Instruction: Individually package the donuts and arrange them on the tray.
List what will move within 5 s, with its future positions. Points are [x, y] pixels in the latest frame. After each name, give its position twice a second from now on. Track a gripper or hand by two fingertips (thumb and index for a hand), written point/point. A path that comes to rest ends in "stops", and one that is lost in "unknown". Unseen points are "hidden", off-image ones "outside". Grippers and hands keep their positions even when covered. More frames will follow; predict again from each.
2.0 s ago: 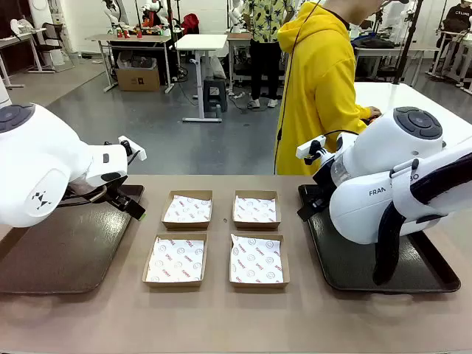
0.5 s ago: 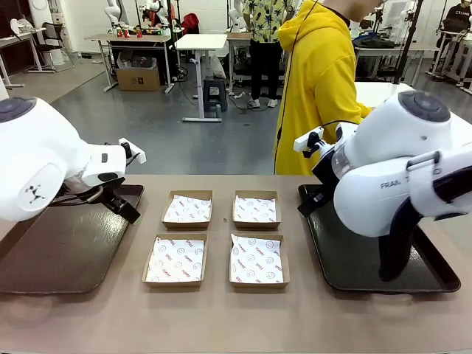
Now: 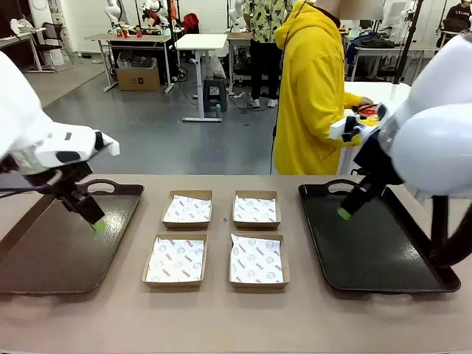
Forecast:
small black serving tray: [364, 119] [367, 119] [362, 121] [312, 122] [260, 122] [235, 128] [229, 135] [218, 142] [211, 148] [214, 145] [229, 138]
yellow sprinkled donut: hidden [352, 115] [338, 114] [288, 112] [240, 111] [222, 114] [215, 119] [202, 126] [193, 133] [195, 129] [209, 125]
red glazed donut: [369, 111] [356, 108] [353, 108] [311, 110] [269, 111] [254, 116] [251, 121] [239, 127] [232, 133] [233, 130] [246, 125]
purple drizzled donut: hidden [376, 123] [364, 122] [304, 122] [243, 122] [215, 125] [206, 132] [194, 141] [187, 149] [190, 145] [206, 138]
chocolate sprinkled donut: hidden [381, 113] [379, 115] [328, 119] [274, 123] [251, 129] [247, 135] [237, 143] [232, 150] [233, 145] [248, 139]
hand on the left: outside [355, 120]/[357, 127] [336, 120]/[332, 128] [275, 117]/[272, 124] [217, 114]/[215, 120] [194, 116]/[192, 121] [184, 122]/[180, 127] [170, 131]/[165, 136] [162, 138]/[156, 143] [164, 136]/[160, 140] [178, 131]/[174, 137]
hand on the right: [364, 105]/[373, 104] [365, 102]/[372, 103] [371, 107]/[379, 108] [332, 112]/[340, 114] [291, 117]/[299, 119] [278, 123]/[285, 130] [279, 131]/[287, 137] [269, 137]/[277, 141] [262, 142]/[271, 146] [263, 139]/[271, 142] [274, 136]/[284, 139]
robot's left gripper: [99, 227]/[76, 209] [101, 230]/[78, 211] [96, 188]/[88, 193] [31, 160]/[46, 197] [20, 166]/[30, 202] [24, 167]/[31, 203] stops
robot's right gripper: [369, 196]/[346, 215] [381, 196]/[357, 217] [372, 196]/[359, 193] [399, 199]/[414, 165] [414, 208]/[421, 172] stops

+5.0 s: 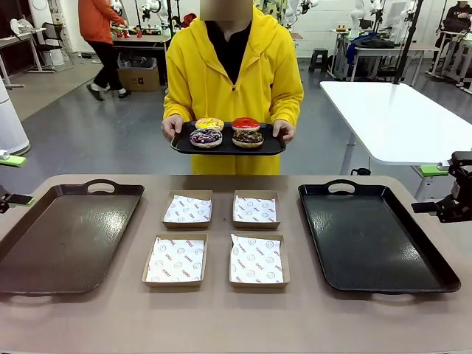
small black serving tray: [229, 138] [232, 137] [235, 136] stops
yellow sprinkled donut: [209, 125] [213, 124] [217, 123] stops
purple drizzled donut: [206, 138] [210, 137] [214, 135] stops
chocolate sprinkled donut: [248, 139] [251, 138] [254, 137] stops
hand on the left: [178, 131]/[174, 137] [183, 131]/[179, 136] [188, 130]/[183, 135] stops
hand on the right: [274, 136]/[284, 139] [276, 135]/[286, 138] [277, 134]/[288, 138] [279, 133]/[290, 138] [279, 133]/[290, 138] [278, 133]/[290, 138] [278, 133]/[290, 138] [278, 133]/[290, 138] [278, 133]/[290, 138] [281, 132]/[290, 137] [286, 133]/[290, 138]
robot's left gripper: [25, 166]/[32, 202] [115, 129]/[98, 153] [163, 169]/[133, 174] [186, 203]/[156, 201] [186, 204]/[157, 202] [186, 204]/[157, 202] [184, 205]/[154, 202] [179, 210]/[157, 210] [178, 209]/[162, 209] [171, 209]/[169, 209] [170, 201]/[169, 201]

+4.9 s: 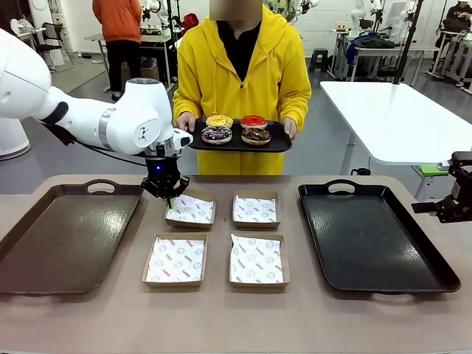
small black serving tray: [237, 136] [237, 136] [240, 136] [240, 138] [240, 139] [240, 139] [242, 139] [241, 138] [236, 138] [230, 139] [225, 139]
yellow sprinkled donut: [219, 122] [218, 122] [221, 121] [222, 122] [217, 110] [199, 138] [188, 158] [186, 163] [170, 165] [150, 168] [130, 170]
red glazed donut: [254, 122] [253, 122] [255, 122] [256, 124] [256, 125] [255, 125] [255, 125] [253, 124] [249, 125] [244, 126] [240, 127]
purple drizzled donut: [216, 135] [215, 135] [218, 135] [219, 137] [220, 138] [220, 139] [222, 140] [220, 138] [215, 138] [209, 138] [204, 139]
chocolate sprinkled donut: [255, 136] [255, 136] [258, 136] [259, 138] [259, 139] [258, 139] [260, 140] [259, 138] [255, 138] [249, 138] [244, 139]
paper-lined cardboard box: [191, 209] [184, 172] [182, 164] [182, 163] [181, 162] [181, 162] [181, 164] [181, 164] [164, 166] [143, 168] [122, 170]
hand on the left: [191, 130]/[186, 135] [190, 130]/[185, 135] [196, 117]/[187, 121] [216, 122]/[224, 123] [216, 113]/[231, 110] [202, 136]/[214, 141] [201, 155]/[198, 168] [189, 123]/[182, 130] [183, 120]/[177, 126] [179, 128]/[174, 133] [175, 135]/[171, 141]
hand on the right: [286, 133]/[291, 138] [284, 135]/[290, 139] [287, 135]/[292, 139] [288, 136]/[293, 140] [288, 137]/[293, 141] [286, 137]/[292, 141] [287, 137]/[292, 140] [286, 135]/[291, 138] [282, 135]/[287, 139] [277, 135]/[283, 139] [272, 136]/[278, 140]
robot's left gripper: [171, 206]/[170, 206] [161, 165]/[160, 165] [159, 158]/[158, 158] [159, 155]/[158, 155] [159, 155]/[158, 155] [159, 155]/[158, 155] [159, 155]/[158, 155] [159, 155]/[158, 155] [159, 155]/[158, 155] [137, 157]/[136, 157] [96, 162]/[95, 162]
robot's right gripper: [414, 208]/[420, 173] [414, 208]/[420, 173] [414, 208]/[420, 173] [414, 208]/[420, 173] [414, 208]/[420, 173] [414, 208]/[420, 173] [414, 208]/[420, 173] [414, 208]/[420, 173] [413, 207]/[419, 173] [375, 158]/[361, 128] [323, 163]/[296, 146]

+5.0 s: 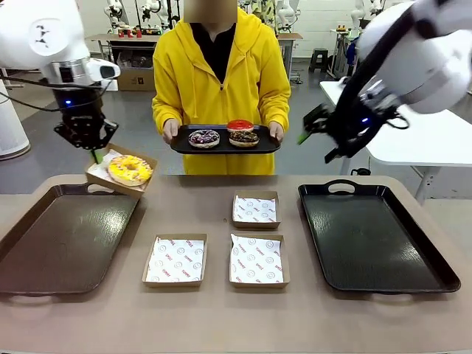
small black serving tray: [225, 139] [231, 138] [235, 137] [237, 135] [236, 133] [236, 133] [236, 133] [235, 135] stops
yellow sprinkled donut: [130, 170] [108, 178] [100, 183] [101, 187] [100, 190] [101, 196] [101, 195] [105, 197] [109, 200] [113, 202] [110, 205]
red glazed donut: [240, 127] [247, 126] [251, 124] stops
purple drizzled donut: [204, 139] [210, 137] [215, 135] [217, 133] [216, 132] [215, 131] [215, 131] [215, 133] stops
chocolate sprinkled donut: [244, 139] [250, 138] [254, 136] [256, 135] [254, 133] [254, 133] [254, 133] [253, 134] stops
paper-lined cardboard box: [122, 170] [100, 178] [92, 183] [93, 186] [92, 190] [94, 195] [94, 194] [98, 197] [103, 200] [107, 203] [104, 206]
hand on the left: [175, 135]/[171, 141] [182, 132]/[178, 138] [187, 130]/[183, 136] [189, 128]/[185, 134] [188, 127]/[184, 133] [188, 126]/[184, 133] [188, 126]/[184, 133] [188, 127]/[184, 134] stops
hand on the right: [272, 136]/[278, 140] [278, 135]/[284, 139] [283, 134]/[288, 137] [285, 133]/[290, 136] outside outside outside outside outside outside outside
robot's left gripper: [96, 162]/[95, 162] [66, 173]/[66, 173] [69, 172]/[69, 172] [69, 179]/[69, 179] [71, 182]/[71, 182] [73, 188]/[73, 188] [73, 187]/[73, 187] [81, 191]/[80, 191] [85, 196]/[85, 196] [90, 196]/[81, 196] [93, 195]/[78, 195]
robot's right gripper: [323, 163]/[296, 146] [306, 172]/[279, 158] [309, 175]/[281, 162] [302, 184]/[272, 177] [288, 199]/[259, 195] [290, 204]/[260, 202] [290, 205]/[261, 202] [293, 205]/[263, 202] [293, 210]/[264, 207] [282, 213]/[270, 211] [278, 209]/[270, 208]

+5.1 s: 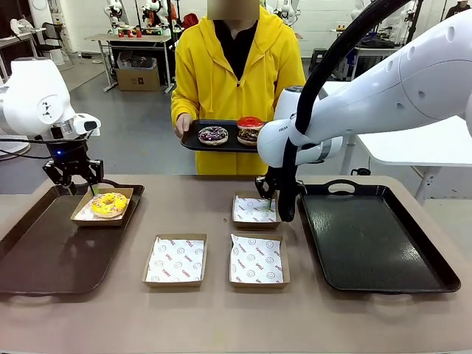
small black serving tray: [233, 136] [234, 136] [235, 136] [236, 136] [236, 135] [235, 137] [238, 139] [241, 140] stops
red glazed donut: [250, 124] [251, 124] [251, 124] [253, 123] [254, 123] [253, 124] [245, 112] [242, 132] [249, 156] [257, 172] [257, 172]
purple drizzled donut: [213, 136] [214, 136] [215, 136] [216, 135] [216, 134] [215, 137] [218, 139] [222, 140] stops
chocolate sprinkled donut: [251, 137] [253, 137] [254, 137] [254, 136] [254, 136] [254, 137] [256, 139] [260, 140] stops
paper-lined cardboard box: [257, 209] [254, 209] [253, 209] [253, 184] [259, 174] stops
hand on the left: [186, 130]/[182, 136] [187, 131]/[183, 136] [190, 129]/[184, 136] [186, 128]/[184, 136] [225, 112]/[229, 109] [252, 118]/[259, 123] [252, 107]/[258, 113] [256, 126]/[255, 134] [263, 142]/[259, 151] [256, 146]/[252, 154] [198, 133]/[194, 140]
robot's left gripper: [97, 193]/[73, 194] [100, 192]/[69, 193] [102, 185]/[71, 190] [70, 133]/[48, 155] [21, 125]/[13, 159] [3, 135]/outside [4, 144]/outside stops
robot's right gripper: [277, 208]/[271, 208] [275, 208]/[274, 208] [274, 206]/[274, 206] [277, 179]/[277, 179] [286, 168]/[285, 168] stops

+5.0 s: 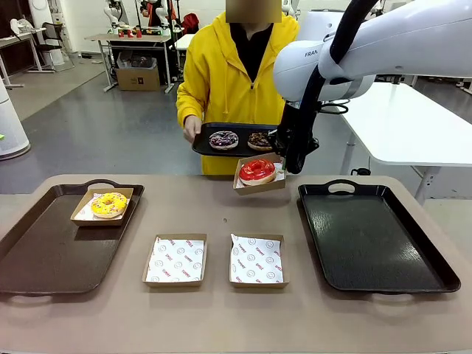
small black serving tray: [243, 140] [229, 141] [223, 145] [231, 143] [238, 141] [239, 141] [241, 140] stops
red glazed donut: [257, 172] [257, 172] [288, 167] [316, 178] [344, 190] [345, 195] [345, 196] [344, 196] [342, 195] [337, 194] [331, 193]
purple drizzled donut: [223, 140] [208, 140] [202, 145] [209, 142] [217, 139] [218, 138] stops
chocolate sprinkled donut: [262, 142] [248, 141] [243, 145] [250, 143] [257, 140] [258, 140] stops
paper-lined cardboard box: [260, 174] [260, 174] [294, 167] [324, 178] [354, 189] [354, 194] [353, 196] [352, 196] [350, 195] [344, 194] [339, 193]
hand on the left: [198, 133]/[194, 140] [181, 135]/[177, 140] [175, 140]/[170, 145] [182, 137]/[177, 142] [189, 134]/[184, 139] [189, 133]/[185, 138] stops
hand on the right: outside outside [274, 141]/[280, 145] [281, 139]/[286, 143] [288, 137]/[293, 142] [289, 137]/[294, 141] [291, 137]/[296, 141] stops
robot's left gripper: [3, 143]/outside [3, 143]/outside [33, 136]/[16, 168] [95, 151]/[63, 170] [136, 200]/[100, 206] [166, 217]/[131, 222] [170, 226]/[134, 229] [170, 223]/[134, 227] [177, 232]/[141, 236] [173, 252]/[135, 256] [169, 256]/[131, 261]
robot's right gripper: [286, 169]/[285, 168] [286, 169]/[285, 168] [321, 159]/[320, 159] [374, 175]/[373, 175] [375, 182]/[375, 182] [375, 189]/[374, 189] [374, 190]/[374, 189] [374, 189]/[374, 189] [370, 189]/[370, 188] [364, 188]/[363, 188] [357, 187]/[357, 187]

